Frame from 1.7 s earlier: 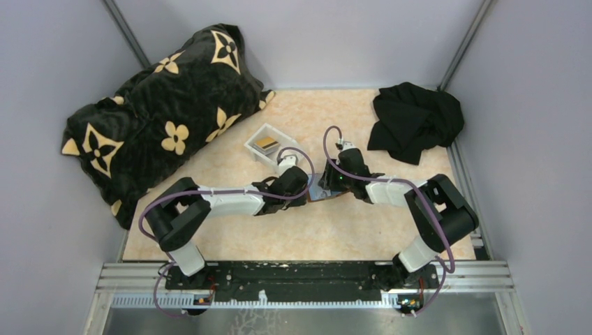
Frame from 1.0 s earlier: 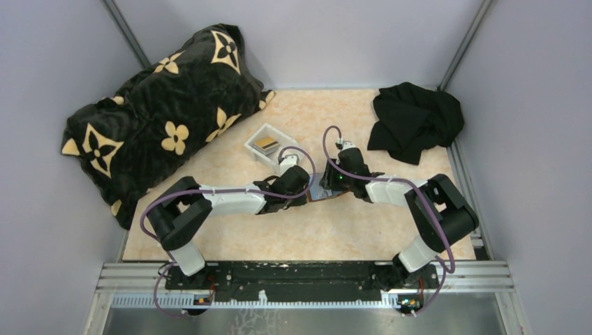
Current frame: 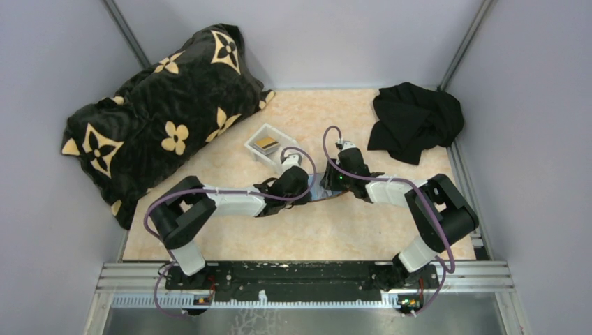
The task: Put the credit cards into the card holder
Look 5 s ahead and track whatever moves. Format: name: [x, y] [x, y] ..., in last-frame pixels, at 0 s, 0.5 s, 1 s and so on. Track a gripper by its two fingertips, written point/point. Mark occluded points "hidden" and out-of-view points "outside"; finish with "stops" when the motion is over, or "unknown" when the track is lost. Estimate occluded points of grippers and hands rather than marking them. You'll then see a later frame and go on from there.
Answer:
robot's left gripper: [311, 194]/[311, 194] [311, 194]/[311, 194] [312, 194]/[312, 194] [312, 194]/[312, 194] [312, 193]/[312, 193] [312, 193]/[312, 193] [312, 193]/[312, 193] [309, 189]/[309, 189] [292, 165]/[302, 162] [264, 146]/[275, 142] [252, 150]/[256, 148]
robot's right gripper: [321, 183]/[328, 183] [322, 181]/[329, 181] [323, 178]/[330, 178] [331, 178]/[333, 178] [333, 180]/[334, 180] [329, 182]/[330, 182] [327, 181]/[328, 181] [325, 182]/[327, 182] [325, 182]/[329, 182] [322, 176]/[329, 175] [307, 140]/[316, 137]

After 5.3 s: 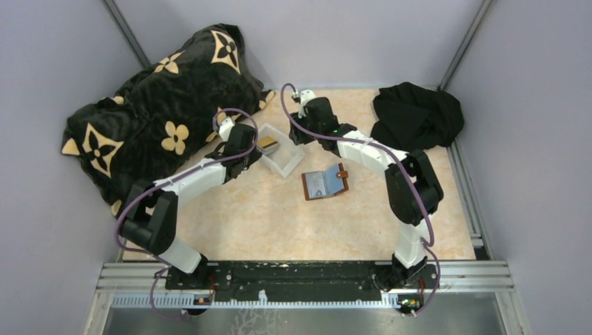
robot's right gripper: [289, 136]/[297, 133] [277, 141]/[283, 137] [272, 142]/[279, 138] [266, 145]/[274, 140] stops

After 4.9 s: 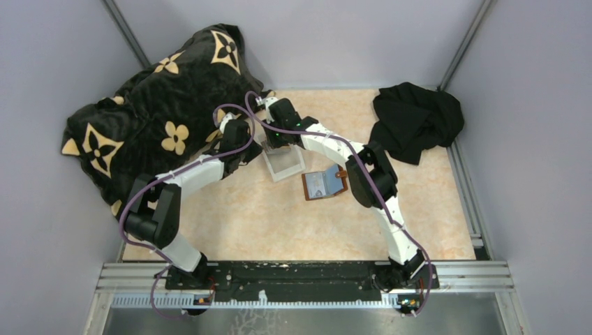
robot's right gripper: [267, 144]/[271, 143] [265, 146]/[273, 141] [264, 147]/[273, 143] [266, 146]/[273, 143] [263, 148]/[269, 146] [267, 148]/[276, 144] [273, 146]/[283, 140] [275, 150]/[285, 143] [281, 155]/[293, 151] [277, 149]/[290, 149] [278, 149]/[289, 151]

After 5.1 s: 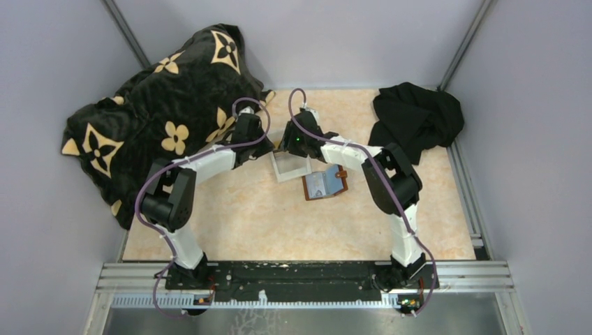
robot's right gripper: [280, 147]/[291, 150] [288, 145]/[299, 148] [293, 149]/[304, 152] [287, 143]/[299, 146] [283, 147]/[294, 149] [283, 148]/[294, 150] [282, 145]/[290, 147] [287, 145]/[290, 146] [294, 146]/[295, 146] [302, 147]/[305, 148] [294, 145]/[303, 146]

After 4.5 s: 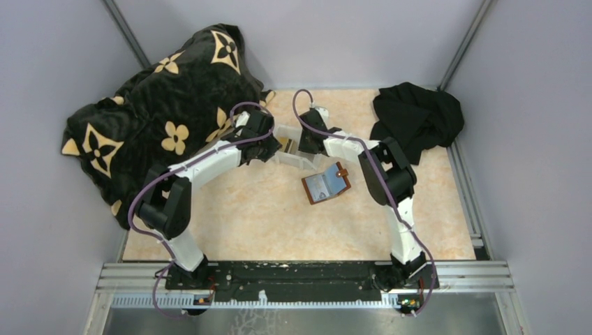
white plastic tray: [296, 147] [296, 148] [294, 148] [285, 149] [282, 151] stops
gold credit card with black stripe: [284, 144] [283, 144] [283, 144] hidden [271, 150] stops
robot's left gripper: [274, 152]/[280, 146] [268, 144]/[276, 138] [271, 142]/[280, 137] [272, 149]/[280, 145] [269, 152]/[274, 149] [263, 142]/[271, 138] [256, 144]/[264, 140] [252, 158]/[260, 154] [259, 156]/[261, 155] stops
robot's right gripper: [301, 147]/[305, 148] [293, 144]/[302, 146] [287, 140]/[297, 142] [287, 147]/[297, 149] [273, 146]/[291, 147] [272, 148]/[289, 149] [270, 150]/[287, 150] [267, 153]/[284, 152] [263, 155]/[278, 153] [270, 149]/[274, 149] [271, 149]/[273, 148]

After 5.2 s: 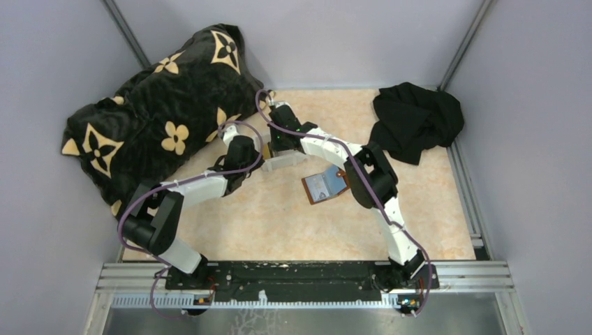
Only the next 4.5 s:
robot's right gripper: [273, 148]/[274, 147] [282, 146]/[283, 146] [283, 151]/[288, 149] [283, 153]/[294, 151] [277, 155]/[287, 153] [266, 157]/[276, 155] [267, 158]/[276, 157] [274, 157]/[275, 157] [265, 156]/[265, 156] [267, 156]/[274, 155]

